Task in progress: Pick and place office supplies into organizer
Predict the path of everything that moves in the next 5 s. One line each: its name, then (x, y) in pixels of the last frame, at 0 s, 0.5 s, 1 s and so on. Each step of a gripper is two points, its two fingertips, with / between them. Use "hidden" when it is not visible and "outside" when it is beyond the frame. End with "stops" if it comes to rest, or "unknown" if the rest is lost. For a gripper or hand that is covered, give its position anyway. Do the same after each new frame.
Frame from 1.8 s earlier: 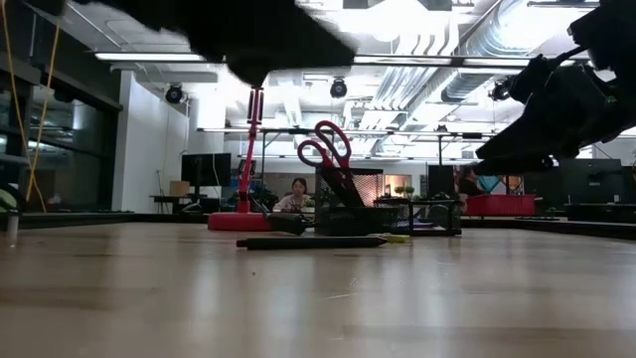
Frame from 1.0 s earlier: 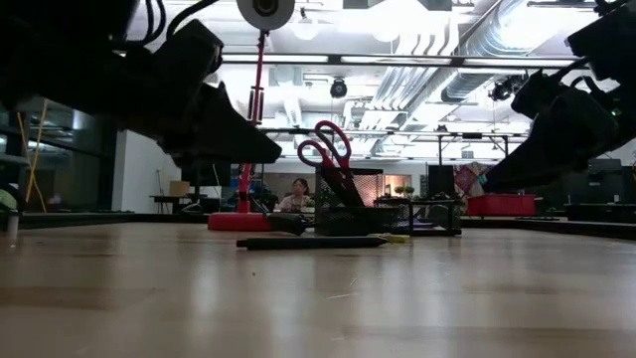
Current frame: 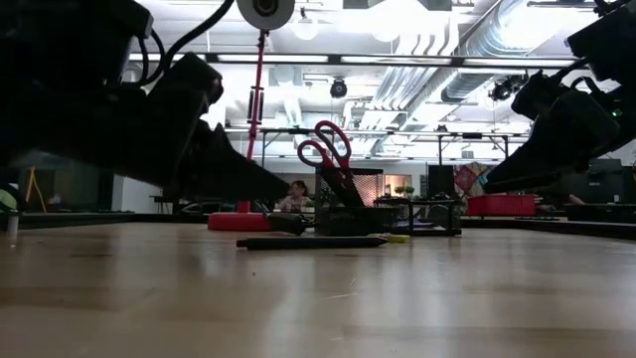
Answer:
black pen: (312, 243) (312, 243) (312, 243) (312, 243) (305, 238) (313, 213) (321, 143) (332, 124) (335, 126) (334, 133) (333, 139)
robot's left gripper: (285, 192)/(287, 191) (286, 196)/(296, 189) (286, 231)/(301, 236) (287, 239)/(302, 245) (294, 243)/(296, 244) (305, 215)/(307, 216) (311, 153)/(314, 153) (320, 114)/(321, 114) (317, 133)/(318, 133) (316, 134)/(318, 133) (314, 140)/(315, 140)
robot's right gripper: (486, 180)/(481, 190) (487, 180)/(482, 191) (486, 181)/(482, 191) (486, 181)/(482, 191) (486, 180)/(482, 191) (487, 180)/(482, 191) (487, 180)/(482, 191) (488, 183)/(483, 193) (472, 154)/(473, 176) (460, 138)/(464, 161) (453, 102)/(454, 130)

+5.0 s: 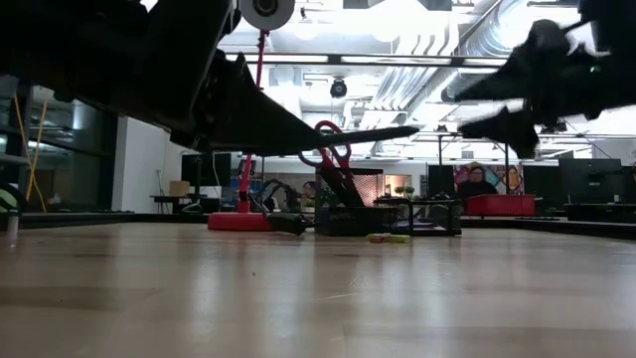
black pen: (333, 139) (330, 147) (325, 154) (323, 159) (322, 161) (321, 162) (321, 164) (321, 165) (321, 166) (322, 167) (325, 171)
robot's left gripper: (314, 140)/(315, 140) (311, 148)/(313, 147) (308, 155)/(310, 154) (306, 160)/(307, 160) (306, 160)/(307, 160) (305, 161)/(307, 160) (305, 162)/(306, 162) (303, 164)/(306, 164) (302, 168)/(304, 167) stops
robot's right gripper: (453, 102)/(454, 130) (433, 87)/(427, 109) (381, 124)/(369, 129) (360, 119)/(341, 128) (348, 142)/(333, 144) (351, 141)/(334, 147) (352, 184)/(334, 182) (350, 182)/(332, 181) (349, 182)/(332, 180) (342, 177)/(328, 177) (335, 176)/(333, 176)

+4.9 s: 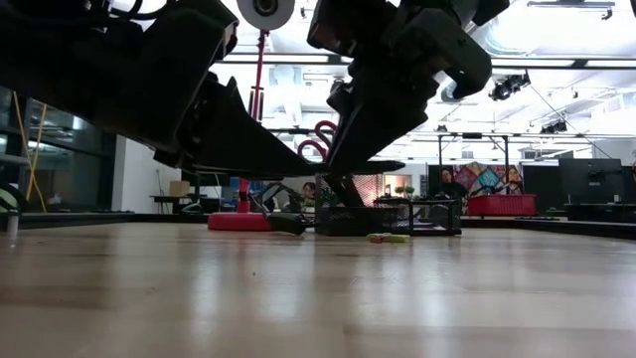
black pen: (322, 168) (335, 181) (344, 187) (330, 168) (313, 113) (301, 34) (301, 5) (296, 2) (297, 0) (298, 1) (295, 5)
robot's left gripper: (301, 170)/(303, 169) (296, 176)/(301, 176) (274, 169)/(284, 171) (255, 55)/(250, 31) outside outside outside outside outside outside outside
robot's right gripper: (335, 175)/(331, 175) (347, 186)/(346, 186) (358, 194)/(358, 194) (348, 187)/(347, 187) (312, 123)/(312, 123) (312, 39)/(312, 40) outside/(289, 1) outside outside outside (297, 15)/(299, 17)

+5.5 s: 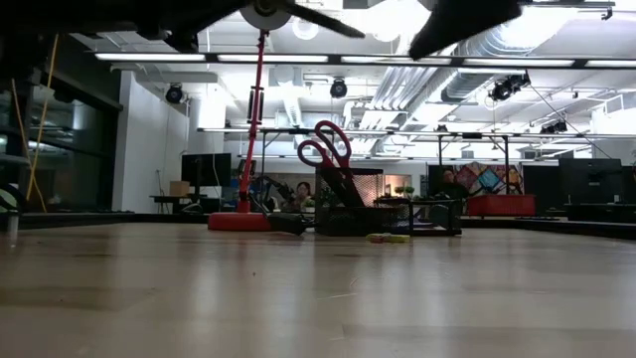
black pen: (295, 10) (263, 170) (250, 234) stops
robot's left gripper: outside (296, 57)/(296, 56) (289, 84)/(291, 79) (243, 82)/(240, 76) (232, 79)/(229, 74) (235, 84)/(232, 79) (235, 86)/(233, 81) (235, 86)/(233, 82) (235, 83)/(233, 78) (235, 91)/(233, 86) (235, 84)/(233, 79)
robot's right gripper: (408, 54)/(407, 51) (465, 56)/(463, 54) (419, 76)/(425, 71) (332, 122)/(333, 120) (269, 111)/(268, 116) (302, 152)/(303, 156) (277, 190)/(281, 197) (268, 220)/(274, 224) (262, 205)/(271, 204) (269, 192)/(277, 193) (282, 231)/(291, 228)

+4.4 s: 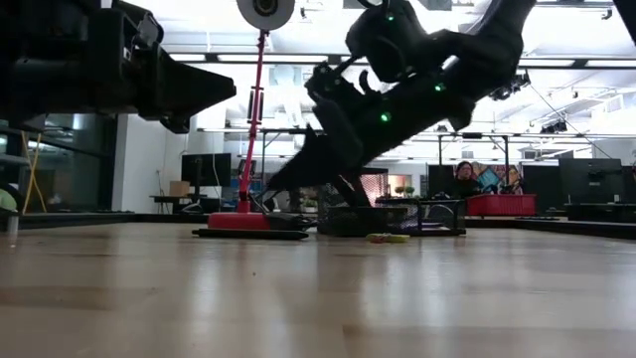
robot's right gripper: (267, 184)/(275, 186) (281, 229)/(290, 226) (285, 234)/(293, 230) (285, 234)/(293, 230) (285, 234)/(294, 232) (294, 244)/(302, 239) (292, 247)/(298, 242) (291, 244)/(292, 243) (280, 233)/(280, 233) (259, 202)/(264, 201) (261, 217)/(268, 216)

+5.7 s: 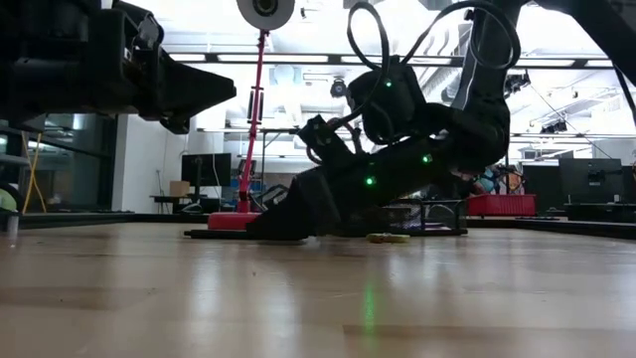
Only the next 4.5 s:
black pen: (246, 235) (247, 235) (247, 235) (247, 235) (229, 186) (230, 162) (231, 138) (232, 114) (244, 85) (247, 73)
robot's left gripper: (235, 91)/(233, 86) (235, 91)/(233, 86) (240, 84)/(237, 79) (240, 81)/(238, 76) (238, 63)/(235, 57) (227, 25)/(226, 18) (226, 27)/(221, 8) (226, 31)/(217, 12) (228, 47)/(219, 33) (228, 66)/(219, 51)
robot's right gripper: (249, 228)/(256, 226) (259, 237)/(267, 234) (265, 250)/(270, 247) (257, 238)/(258, 238) (244, 192)/(245, 193) (241, 140)/(242, 141) (242, 140)/(242, 140) (243, 118)/(243, 119) (246, 85)/(246, 86) (245, 72)/(245, 73)

